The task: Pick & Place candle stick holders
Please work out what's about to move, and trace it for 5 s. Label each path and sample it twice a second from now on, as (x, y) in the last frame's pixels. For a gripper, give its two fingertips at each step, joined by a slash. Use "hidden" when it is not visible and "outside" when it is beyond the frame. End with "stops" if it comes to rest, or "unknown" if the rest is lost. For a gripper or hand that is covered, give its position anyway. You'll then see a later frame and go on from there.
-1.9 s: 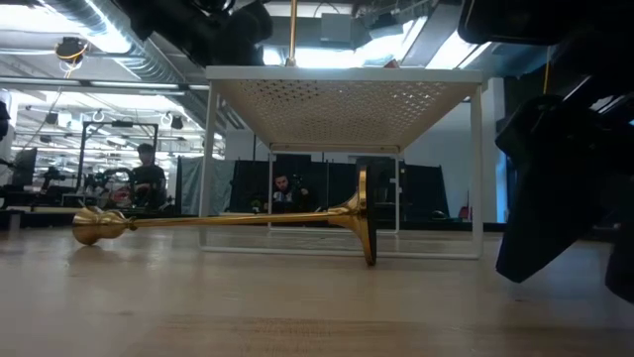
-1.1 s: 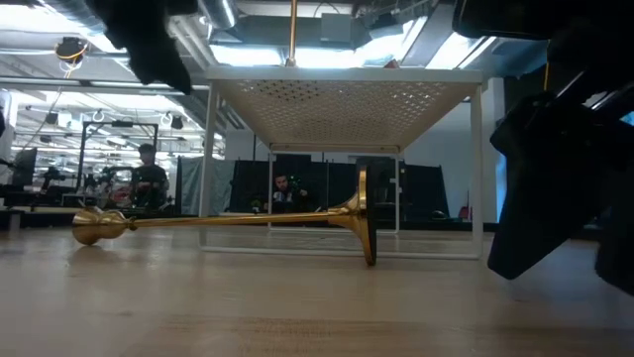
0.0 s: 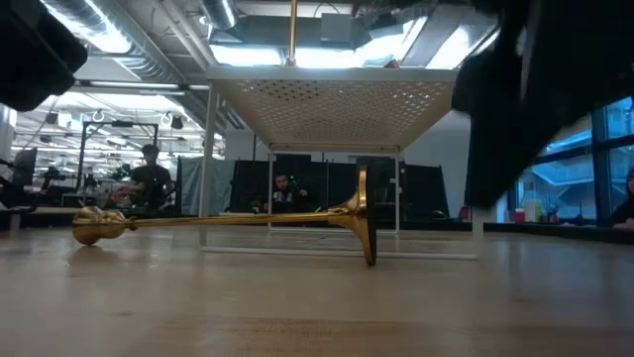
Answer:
gold candlestick holder: (228, 218) (228, 218) (228, 218) (228, 218) (227, 219) (225, 219) (223, 219) (212, 217) (200, 130) (203, 2) hidden
robot's left gripper: (67, 84)/(29, 56) (77, 127)/(42, 106) (34, 108)/outside (13, 96)/outside (28, 96)/outside (27, 114)/outside (22, 144)/outside (22, 144)/outside (5, 146)/outside outside outside
robot's right gripper: (539, 144)/(475, 218) outside/(349, 67) (266, 160)/(295, 151) (264, 169)/(298, 158) (270, 177)/(300, 150) (264, 236)/(289, 187) (256, 227)/(281, 188) (273, 254)/(293, 237) (234, 135)/(237, 135) (273, 0)/(276, 3) outside

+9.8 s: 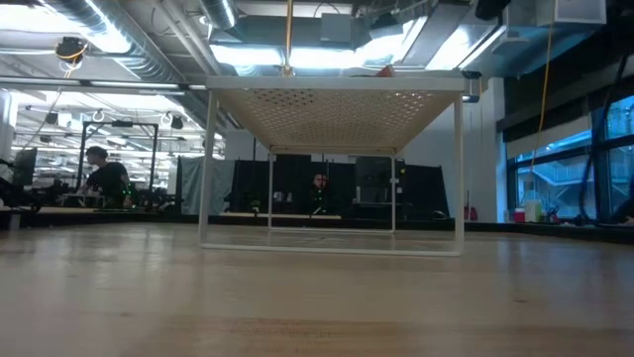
gold candlestick holder: hidden hidden (419, 5) (412, 15) (405, 25) (402, 28) (407, 27) (415, 24) hidden hidden hidden
robot's right gripper: outside outside outside (386, 1)/(385, 3) (389, 24)/(388, 26) (385, 38)/(384, 40) (384, 40)/(384, 42) outside outside outside outside

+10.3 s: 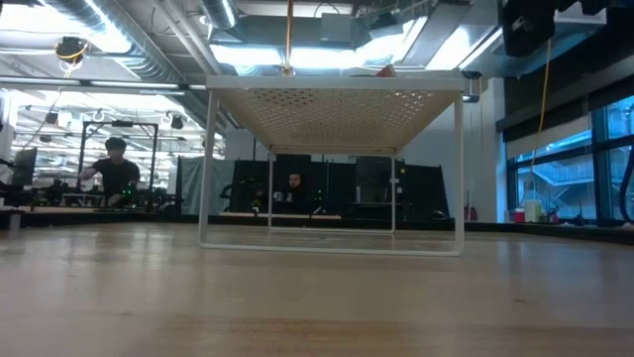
gold candlestick holder: hidden (459, 6) (467, 9) (476, 13) (480, 18) (468, 23) (448, 27) (420, 30) (409, 32) stops
robot's right gripper: outside outside outside outside outside (453, 1)/(452, 3) (437, 12)/(436, 13) (406, 40)/(406, 41) (400, 46)/(399, 47) (399, 52)/(399, 53) (398, 58)/(398, 59)

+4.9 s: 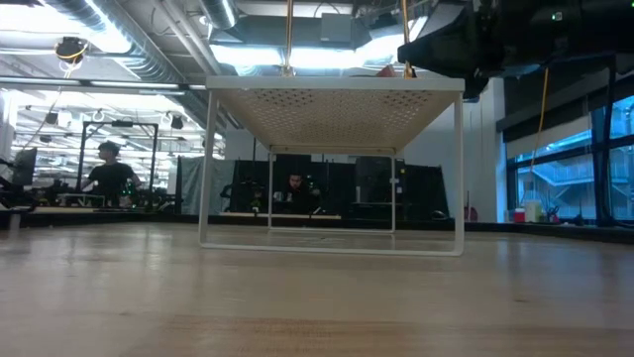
robot's right gripper: (398, 57)/(398, 58) (399, 57)/(399, 62) (414, 36)/(415, 46) outside outside outside outside outside outside outside outside

